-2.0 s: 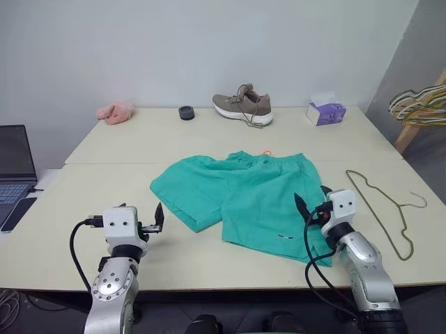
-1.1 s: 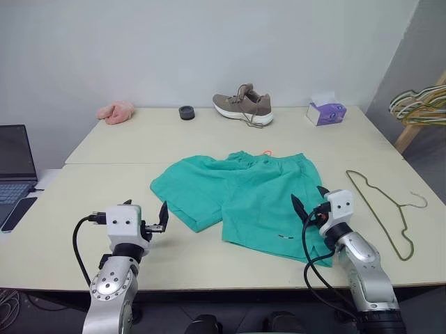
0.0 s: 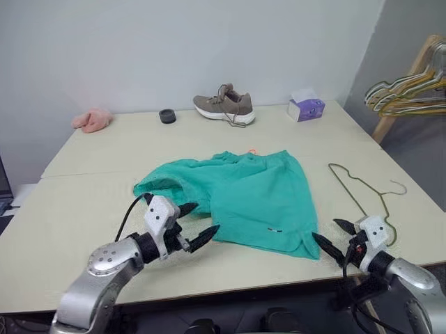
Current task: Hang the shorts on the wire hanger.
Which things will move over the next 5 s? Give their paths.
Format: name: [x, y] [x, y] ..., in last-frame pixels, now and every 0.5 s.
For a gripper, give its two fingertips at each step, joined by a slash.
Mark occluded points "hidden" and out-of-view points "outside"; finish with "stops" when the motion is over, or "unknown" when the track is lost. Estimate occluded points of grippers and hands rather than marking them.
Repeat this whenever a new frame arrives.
turquoise shorts: [240, 198] [238, 198] [226, 197] [209, 193] [198, 193] [197, 195] [196, 193] [190, 183] [183, 180] [178, 176] [201, 173]
olive green wire hanger: [368, 200] [364, 199] [360, 198] [361, 198] [361, 197] [358, 196] [357, 195] [353, 194] [351, 194] [349, 193] [344, 192]
left gripper: [198, 204]/[220, 225] [190, 205]/[208, 230] [190, 199]/[208, 225] [183, 204]/[201, 229] [186, 214]/[202, 241] [208, 242]/[220, 272] [209, 235]/[217, 255] [185, 219]/[189, 223] [174, 211]/[177, 214] [166, 204]/[169, 206] [190, 201]/[192, 205]
right gripper: [333, 219]/[311, 232] [316, 232]/[300, 245] [282, 234]/[279, 237] [243, 229]/[243, 242] [234, 226]/[234, 254] [262, 223]/[266, 260] [269, 212]/[269, 248] [276, 189]/[272, 221] [262, 179]/[261, 195] [252, 168]/[252, 170] [280, 146]/[281, 148]

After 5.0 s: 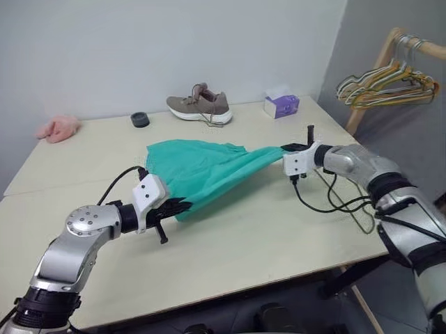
turquoise shorts: [201, 173] [208, 211] [220, 230] [222, 237] [224, 250] [225, 251] [220, 252] [213, 253] stops
olive green wire hanger: [344, 192] [342, 191] [355, 196] [356, 197] [357, 198] [357, 197] [349, 194] [338, 190] [334, 191] [311, 180] [254, 170]
left gripper: [190, 201]/[192, 205] [144, 262]/[147, 266] [155, 288]/[159, 294] [156, 301]/[157, 312] [177, 260]/[183, 297] [186, 223]/[196, 255] [205, 203]/[215, 234] [218, 184]/[227, 218] [210, 179]/[220, 210] [181, 164]/[196, 186] [177, 177]/[189, 195]
right gripper: [280, 146]/[281, 148] [279, 227]/[281, 230] [303, 257]/[305, 260] [305, 268]/[307, 271] [280, 230]/[295, 271] [310, 190]/[304, 213] [352, 186]/[338, 189] [353, 196]/[343, 199] [349, 197]/[347, 200] [327, 175]/[326, 178] [274, 153]/[274, 156]

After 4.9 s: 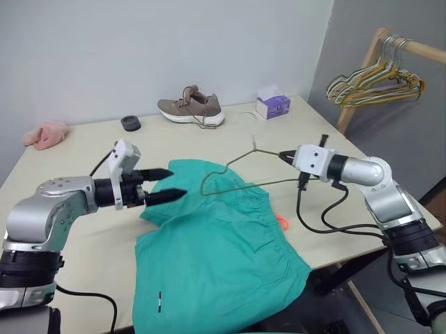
olive green wire hanger: [259, 169] [235, 174] [229, 176] [227, 178] [232, 195] [234, 204] [237, 208] [262, 208] [311, 207] [318, 216] [305, 213]
left gripper: [174, 173]/[187, 191] [188, 194]/[196, 210] [191, 201]/[196, 212] [191, 205]/[193, 209] [187, 215]/[188, 218] [188, 220]/[189, 223] [190, 208]/[194, 223] [169, 191]/[180, 211] [180, 197]/[189, 221] [186, 196]/[194, 223] [185, 198]/[193, 225]
right gripper: [278, 153]/[279, 156] [256, 155]/[257, 158] [259, 154]/[258, 170] [268, 153]/[264, 186] [271, 176]/[271, 209] [269, 203]/[269, 215] [273, 213]/[273, 219] [294, 229]/[293, 233] [329, 246]/[327, 249] [334, 259]/[333, 262] [325, 258]/[323, 261]

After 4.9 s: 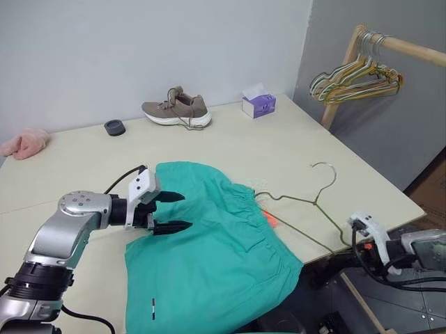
turquoise shorts: [206, 254] [209, 253] [213, 251] [212, 256] [209, 258] [207, 260] [205, 258] [196, 248] [194, 246] [204, 244] [217, 242]
olive green wire hanger: [308, 213] [293, 212] [281, 195] [259, 201] [246, 205] [242, 203] [239, 192] [227, 163] [225, 157] [226, 160] [227, 165]
left gripper: [185, 198]/[193, 224] [183, 201]/[192, 227] [175, 189]/[188, 214] [188, 185]/[198, 213] [198, 190]/[205, 214] [204, 204]/[208, 216] [204, 212]/[207, 215] [196, 190]/[198, 192] [193, 186]/[195, 188] [191, 192]/[193, 195] [189, 201]/[191, 203]
right gripper: [328, 259]/[327, 262] [310, 254]/[309, 257] [297, 235]/[295, 237] [290, 223]/[290, 226] [284, 217]/[283, 221] [281, 214]/[280, 220] [288, 210]/[287, 226] [291, 218]/[284, 240] [264, 225]/[253, 243] [265, 215]/[257, 227] [276, 200]/[272, 207]

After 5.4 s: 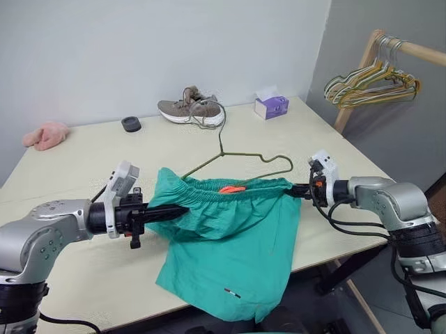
turquoise shorts: [226, 240] [227, 241] [229, 241] [230, 242] [232, 242] [234, 242] [240, 240] [269, 234] [329, 215] [398, 188] [414, 186]
olive green wire hanger: [228, 169] [225, 181] [226, 191] [228, 197] [231, 197] [233, 196] [244, 191] [295, 183] [367, 179] hidden hidden
left gripper: [187, 207]/[190, 210] [183, 215]/[185, 218] [183, 221]/[185, 224] [184, 225]/[187, 228] [187, 226]/[190, 229] [190, 225]/[192, 228] [180, 209]/[189, 218] [185, 181]/[200, 202] [238, 173]/[249, 198] [290, 153]/[303, 187] [314, 135]/[331, 170]
right gripper: [285, 189]/[284, 191] [281, 190]/[280, 193] [277, 191]/[275, 194] [279, 191]/[277, 200] [287, 192]/[282, 211] [274, 202]/[270, 214] [280, 211]/[279, 214] [320, 216]/[319, 219] [376, 221]/[375, 223] outside outside

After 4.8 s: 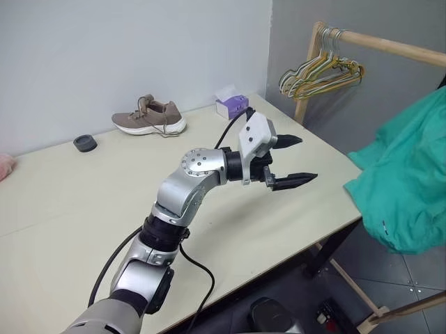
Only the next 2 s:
turquoise shorts: [411, 177] [417, 193] [418, 190] [419, 193] [420, 198]
left gripper: [302, 141]/[318, 175] [325, 130]/[344, 167] [336, 130]/[351, 172] [329, 128]/[348, 165] [241, 132]/[269, 146]

